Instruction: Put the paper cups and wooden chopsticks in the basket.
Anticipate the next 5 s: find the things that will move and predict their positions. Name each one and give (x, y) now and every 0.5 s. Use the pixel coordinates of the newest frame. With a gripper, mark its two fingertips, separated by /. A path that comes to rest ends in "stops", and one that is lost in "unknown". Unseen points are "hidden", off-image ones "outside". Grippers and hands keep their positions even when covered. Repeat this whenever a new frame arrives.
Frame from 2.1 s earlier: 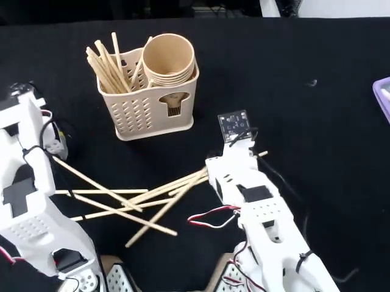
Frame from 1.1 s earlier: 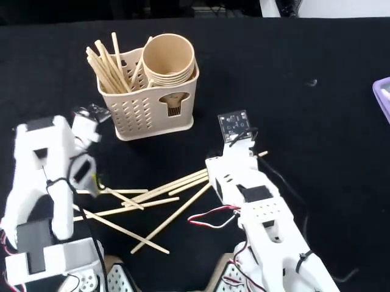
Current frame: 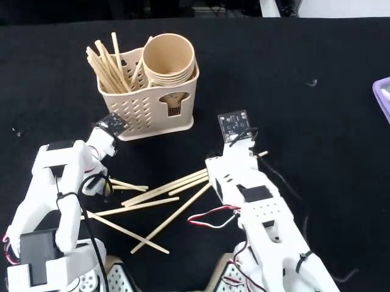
wooden chopstick: (99, 178) (91, 177) (91, 177) (91, 176) (90, 175) (90, 174) (91, 174) (91, 174) (91, 173) (91, 170) (91, 169)
left gripper: (111, 189)/(106, 200) (97, 186)/(91, 200) (96, 186)/(88, 196) (93, 181)/(81, 191) (93, 180)/(66, 189) (91, 178)/(65, 187) (80, 170)/(71, 181) (64, 182)/(82, 179) (61, 202)/(82, 177) (61, 195)/(78, 170) (59, 189)/(76, 165)

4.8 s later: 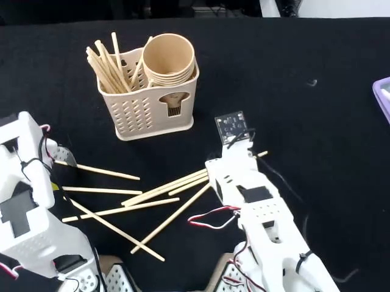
wooden chopstick: (91, 169) (91, 169) (92, 171) (92, 170) (92, 170) (92, 170) (92, 170) (92, 169) (90, 176) (81, 207) (79, 217)
wooden chopstick: (90, 190) (90, 190) (90, 190) (90, 190) (90, 190) (89, 192) (89, 192) (89, 192) (88, 193) (84, 198) (85, 194)
left gripper: (60, 190)/(76, 166) (59, 187)/(76, 163) (60, 193)/(77, 169) (61, 203)/(75, 186) (52, 197)/(63, 181) (50, 193)/(55, 186) (46, 177)/(59, 160) (50, 167)/(65, 147) (59, 171)/(63, 163) (50, 202)/(55, 189) (50, 209)/(55, 195)

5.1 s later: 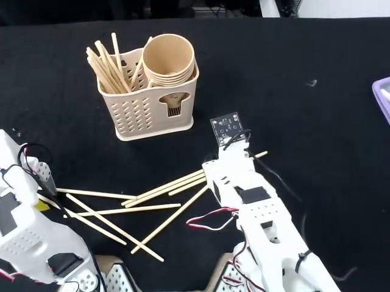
wooden chopstick: (79, 218) (79, 218) (79, 218) (79, 213) (79, 205) (65, 181) (42, 146) (41, 113) (74, 83) (106, 53) (112, 70)
wooden chopstick: (85, 193) (85, 193) (85, 194) (83, 196) (78, 199) (62, 178) (39, 142) (38, 109) (73, 80) (108, 50) (114, 77)
wooden chopstick: (115, 228) (115, 228) (115, 228) (114, 228) (113, 229) (107, 223) (99, 215) (94, 209) stops
left gripper: (50, 209)/(56, 195) (52, 214)/(60, 200) (49, 207)/(58, 191) (48, 202)/(55, 187) (47, 198)/(53, 188) outside outside outside outside (101, 22)/(107, 18) (97, 27)/(110, 21)

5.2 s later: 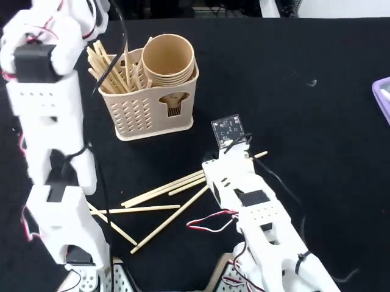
wooden chopstick: (174, 183) (174, 183) (174, 183) (174, 183) (174, 183) (168, 186) (179, 182) (175, 178) (167, 174) (163, 173) (163, 173)
wooden chopstick: (179, 186) (179, 186) (179, 186) (179, 186) (179, 186) (176, 188) (185, 187) (192, 202) (199, 222) (202, 224) (202, 221)
wooden chopstick: (218, 173) (218, 173) (218, 173) (218, 173) (218, 173) (222, 183) (230, 193) (213, 193) (190, 191) (181, 189) (180, 189)
left gripper: (94, 29)/(111, 22) outside (15, 153)/(24, 168) (51, 181)/(55, 195) stops
right gripper: (221, 175)/(236, 169) (221, 176)/(236, 171) (212, 184)/(227, 175) (206, 195)/(218, 179) (202, 196)/(212, 178) (202, 194)/(206, 183) (211, 194)/(214, 186) (206, 200)/(212, 186) (196, 207)/(206, 185) (188, 204)/(200, 182) (177, 199)/(189, 178)

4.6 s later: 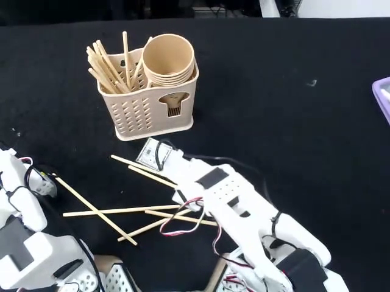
wooden chopstick: (171, 218) (171, 218) (171, 218) (172, 222) (174, 225) stops
wooden chopstick: (163, 173) (163, 173) (163, 173) (156, 168) (138, 137) (107, 49) (114, 36) (121, 58) (129, 77) stops
wooden chopstick: (180, 189) (180, 189) (180, 189) (178, 182) (162, 154) (120, 68) (118, 46) (117, 70) (119, 99) stops
right gripper: (186, 202)/(199, 181) (174, 198)/(187, 177) (163, 188)/(172, 172) (162, 179)/(168, 169) (149, 151)/(154, 144) (109, 62)/(119, 53) (104, 32)/(114, 25) (117, 64)/(130, 52) (144, 118)/(158, 99) (159, 183)/(167, 165) (170, 232)/(172, 220)

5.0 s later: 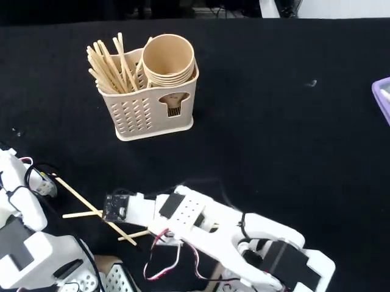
wooden chopstick: (94, 209) (94, 210) (93, 211) (93, 211) (93, 211) (93, 211) (93, 211) (94, 212) (97, 210) (103, 204) (131, 195)
wooden chopstick: (121, 210) (121, 210) (121, 210) (121, 210) (121, 210) (121, 210) (121, 210) (121, 210) (123, 211) (128, 213) (155, 205)
wooden chopstick: (174, 226) (161, 181) (145, 129) (111, 48) (108, 74) (116, 99) stops
wooden chopstick: (203, 226) (183, 188) (160, 142) (123, 65) (128, 66) (138, 72) stops
right gripper: (170, 232)/(172, 220) (150, 177)/(154, 169) (127, 115)/(133, 110) (92, 22)/(102, 18) (93, 52)/(111, 42) (132, 146)/(146, 130) (116, 230)/(129, 205) (115, 232)/(126, 206) (118, 229)/(126, 208) (126, 219)/(130, 210) (155, 208)/(158, 202)

